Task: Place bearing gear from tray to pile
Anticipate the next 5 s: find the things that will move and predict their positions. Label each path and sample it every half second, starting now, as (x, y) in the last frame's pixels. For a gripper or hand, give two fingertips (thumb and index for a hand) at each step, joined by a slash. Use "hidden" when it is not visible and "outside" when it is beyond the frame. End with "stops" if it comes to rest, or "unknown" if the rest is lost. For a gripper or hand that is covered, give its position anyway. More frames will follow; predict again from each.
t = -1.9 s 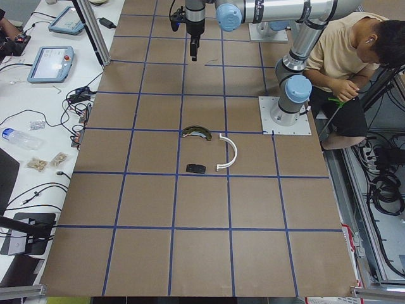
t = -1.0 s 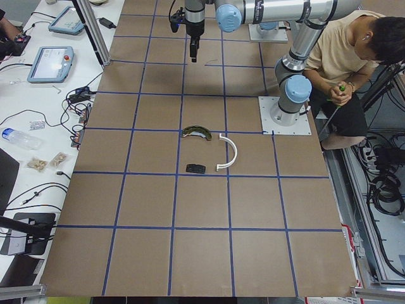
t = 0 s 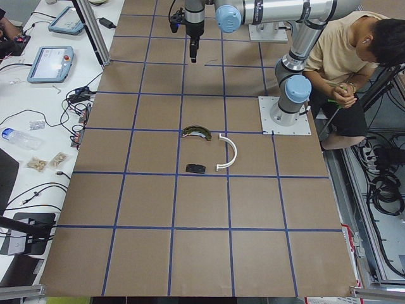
hand on the right: (342, 87)/(336, 96) (347, 89)/(345, 103) (351, 91)/(354, 109) (349, 91)/(351, 107) (342, 90)/(337, 99) (337, 93)/(332, 101) (333, 96)/(327, 104) (328, 99)/(323, 106) stops
robot's right gripper: outside outside outside outside outside outside outside outside (177, 33)/(177, 31) (194, 64)/(194, 61) (197, 71)/(198, 68)

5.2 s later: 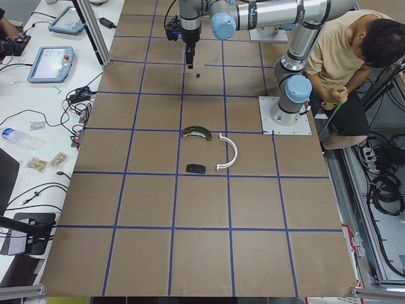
small black bearing gear: (198, 75) (198, 75) (198, 75) (198, 75) (198, 75) (198, 75) (198, 76) (197, 76) (186, 77) (177, 82) (181, 107)
hand on the left: (344, 89)/(346, 94) (344, 90)/(346, 95) (344, 92)/(346, 96) (343, 92)/(345, 97) (342, 92)/(344, 95) (345, 90)/(347, 94) (344, 82)/(346, 87) (344, 76)/(346, 81) (344, 75)/(347, 80) stops
robot's left gripper: (191, 69)/(193, 56) (190, 68)/(192, 56) (192, 69)/(194, 58) (193, 73)/(196, 63) (193, 76)/(195, 65) (193, 78)/(196, 69) (195, 80)/(197, 72) (196, 79)/(197, 75) (189, 76)/(190, 73) (174, 85)/(175, 82) (180, 116)/(181, 113)
robot's right gripper: (191, 63)/(192, 56) (179, 22)/(178, 13) outside outside outside outside outside stops

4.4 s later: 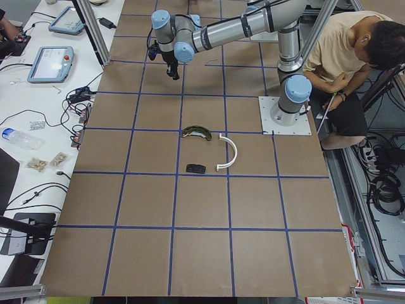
small black bearing gear: (177, 77) (180, 103) (184, 128) (190, 138) (194, 140) (196, 142) (197, 143) stops
small black bearing gear: hidden hidden hidden hidden hidden (173, 8) hidden hidden hidden hidden (199, 77)
robot's left gripper: (176, 80)/(177, 77) (178, 112)/(179, 108) (186, 133)/(187, 129) (191, 141)/(191, 137) (195, 143)/(195, 139) (195, 144)/(195, 140) (195, 145)/(195, 139) (188, 144)/(190, 130) (174, 124)/(176, 109) (170, 92)/(173, 79) (180, 71)/(183, 60)
robot's right gripper: outside outside outside outside outside (173, 9)/(172, 7) (176, 41)/(176, 38) (197, 69)/(197, 66) (200, 73)/(200, 67) (186, 35)/(186, 26) (188, 2)/outside

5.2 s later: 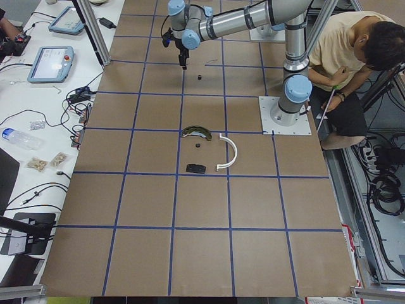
small black bearing gear: (199, 77) (199, 77) (199, 78) (199, 79) (199, 79) (199, 79) (197, 82) (191, 98) (185, 114) (182, 130) (189, 139)
hand on the left: (344, 67)/(349, 72) (343, 70)/(347, 74) (343, 70)/(347, 74) (344, 68)/(347, 72) (345, 66)/(348, 70) (345, 69)/(349, 72) (343, 74)/(347, 78) (342, 75)/(346, 80) (341, 75)/(345, 81) (340, 75)/(344, 81) (338, 68)/(343, 73)
hand on the right: (328, 101)/(322, 108) (328, 101)/(322, 108) (328, 101)/(322, 108) (328, 101)/(322, 108) (328, 101)/(322, 108) (328, 101)/(322, 108) (328, 101)/(323, 108) (331, 98)/(326, 104) (334, 94)/(329, 100) (336, 92)/(331, 97) (334, 90)/(330, 97)
robot's left gripper: (185, 70)/(188, 59) (195, 78)/(197, 67) (198, 80)/(199, 71) (199, 80)/(200, 72) (200, 81)/(201, 74) (200, 82)/(201, 75) (198, 79)/(198, 77) (182, 80)/(183, 77) (175, 103)/(175, 99) (185, 134)/(185, 129) (192, 146)/(193, 142)

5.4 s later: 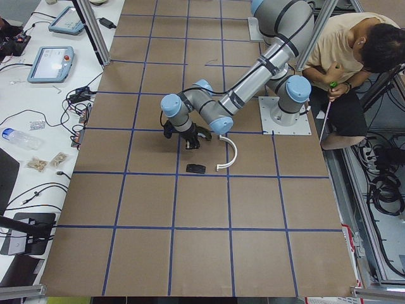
robot's left gripper: (197, 148)/(198, 144) (199, 149)/(200, 145) (200, 149)/(200, 145) (199, 151)/(200, 143) (195, 150)/(197, 137) (186, 128)/(188, 112) (180, 93)/(184, 79) (187, 62)/(190, 49) (197, 55)/(200, 43) stops

